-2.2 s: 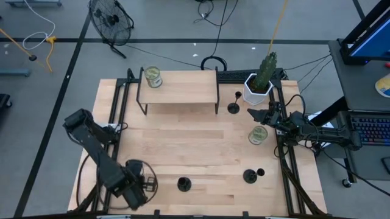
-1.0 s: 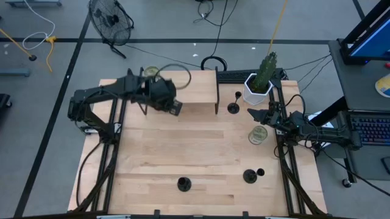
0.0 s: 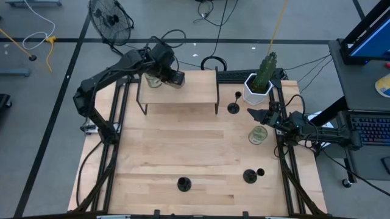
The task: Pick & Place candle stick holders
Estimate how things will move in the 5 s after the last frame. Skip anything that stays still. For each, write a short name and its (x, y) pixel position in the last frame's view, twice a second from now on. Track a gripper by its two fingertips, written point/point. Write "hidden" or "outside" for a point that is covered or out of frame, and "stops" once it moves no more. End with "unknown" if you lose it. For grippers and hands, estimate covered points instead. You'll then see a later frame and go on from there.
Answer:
robot's left gripper: (177, 78)/(177, 78) (176, 73)/(176, 73) (176, 76)/(176, 76) (176, 77)/(176, 77) (175, 77)/(175, 77) (175, 77)/(175, 77) (175, 76)/(176, 77) (175, 75)/(175, 76) (174, 75)/(176, 76) (173, 74)/(177, 76) (172, 68)/(175, 70)

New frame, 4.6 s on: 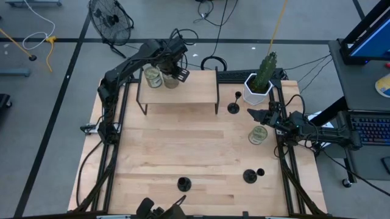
robot's left gripper: (172, 73)/(176, 75) (171, 68)/(175, 70) (169, 71)/(172, 73) (167, 79)/(170, 82) (173, 91)/(176, 94) (181, 113)/(182, 117) (164, 120)/(164, 124) (158, 128)/(157, 132) stops
robot's right gripper: (248, 111)/(248, 111) (248, 111)/(248, 111) (248, 111)/(248, 111) (248, 111)/(248, 111) (248, 113)/(248, 113) (252, 110)/(252, 110) (253, 105)/(252, 105) (249, 110)/(249, 110) (261, 125)/(261, 124) (270, 127)/(270, 127) (268, 130)/(274, 128)

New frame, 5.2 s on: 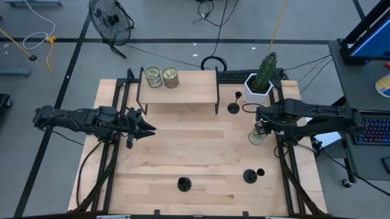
green glass candle jar: (258, 135) (258, 135) (258, 135) (257, 134) (253, 133) (251, 130) (246, 130) (240, 132) (233, 133) (221, 137) (208, 141)
robot's left gripper: (157, 129)/(156, 133) (157, 129)/(156, 133) (157, 129)/(156, 133) (157, 129)/(156, 133) (157, 129)/(156, 133) (156, 130)/(156, 134) (157, 130)/(156, 134) (157, 130)/(156, 133) (158, 125)/(157, 129) (167, 137)/(166, 142) (177, 139)/(176, 144)
robot's right gripper: (266, 130)/(273, 129) (264, 131)/(270, 130) (263, 129)/(269, 129) (257, 128)/(262, 129) (257, 127)/(262, 127) (258, 126)/(258, 126) (257, 125)/(257, 125) (251, 121)/(251, 121) (239, 126)/(239, 126) (216, 130)/(216, 130) (205, 132)/(205, 132)

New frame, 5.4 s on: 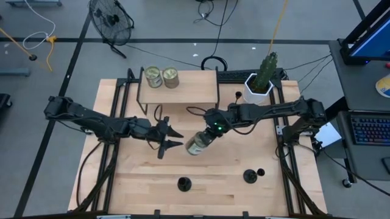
robot's left gripper: (184, 137)/(183, 143) (187, 135)/(187, 146) (187, 134)/(187, 146) (187, 137)/(186, 150) (188, 133)/(187, 149) (196, 137)/(195, 153) (197, 138)/(197, 152) (202, 141)/(201, 156) stops

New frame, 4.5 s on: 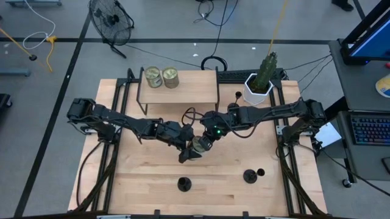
green glass candle jar: (196, 148) (195, 148) (192, 149) (189, 142) (185, 130) (179, 117) (169, 105) (162, 95) stops
robot's left gripper: (201, 141)/(202, 155) (201, 143)/(201, 156) (195, 144)/(197, 157) (194, 141)/(196, 154) (187, 124)/(193, 136) (180, 104)/(190, 114) (165, 90)/(178, 95) (158, 89)/(172, 91) stops
robot's right gripper: (200, 140)/(200, 140) (199, 140)/(199, 140) (198, 142)/(199, 140) (209, 139)/(211, 137) (221, 131)/(223, 128) (236, 128)/(236, 128) (241, 130)/(241, 130) (240, 122)/(240, 122) (242, 118)/(242, 118) stops

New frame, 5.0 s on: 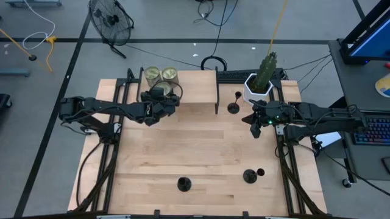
robot's left gripper: (157, 86)/(173, 88) (157, 85)/(172, 87) (156, 80)/(171, 82) (152, 79)/(168, 81) (152, 75)/(167, 77) (148, 72)/(165, 74) (156, 94)/(168, 97) (161, 102)/(169, 104) (160, 100)/(167, 102) (156, 96)/(163, 98) (157, 97)/(164, 99)

